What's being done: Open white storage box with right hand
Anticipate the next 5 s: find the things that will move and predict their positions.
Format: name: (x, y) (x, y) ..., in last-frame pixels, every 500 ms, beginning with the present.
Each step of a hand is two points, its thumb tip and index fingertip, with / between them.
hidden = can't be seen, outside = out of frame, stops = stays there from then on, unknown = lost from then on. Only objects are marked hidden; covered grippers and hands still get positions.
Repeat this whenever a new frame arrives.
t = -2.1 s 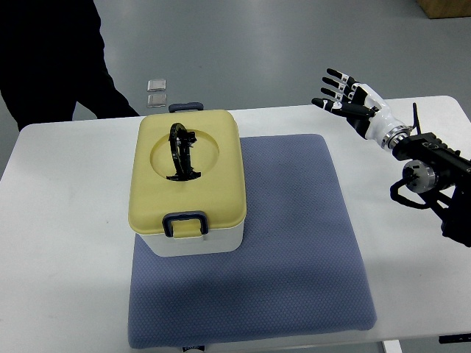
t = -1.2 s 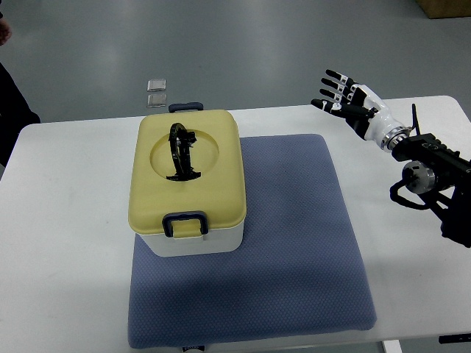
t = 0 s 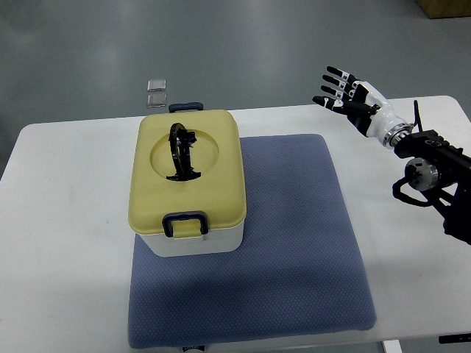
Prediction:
right robot hand: (313, 99)/(327, 68) (318, 85)/(334, 51) (305, 71)/(319, 33) (268, 54)/(269, 13) (224, 80)/(192, 25) (208, 120)/(152, 74) (205, 152)/(138, 129) (203, 154)/(141, 142) (200, 157)/(143, 154) (201, 152)/(156, 154) (197, 154)/(159, 160)

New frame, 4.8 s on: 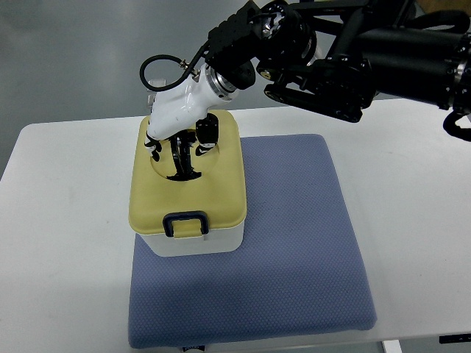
yellow box lid: (187, 171) (187, 171) (187, 171) (181, 167) (188, 141) (219, 93) (265, 111) (311, 129) (323, 147) (315, 165) (313, 168)
right robot hand: (197, 154)/(157, 160) (195, 154)/(163, 161) (192, 151)/(171, 160) (186, 142)/(171, 152) (197, 110)/(181, 116) (233, 58)/(220, 54) (281, 82)/(266, 78) (329, 107)/(312, 102) (338, 130)/(321, 125) (325, 153)/(310, 147) (323, 133)/(300, 108)

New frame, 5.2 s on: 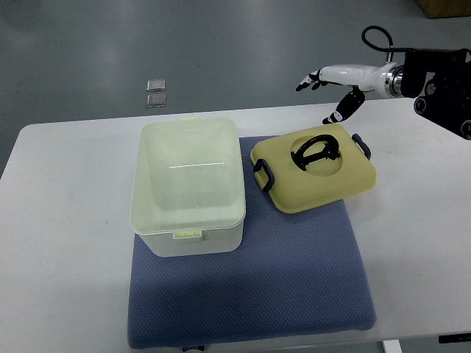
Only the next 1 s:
right robot hand: (324, 122)/(297, 90) (317, 63)/(326, 24) (307, 84)/(326, 53)

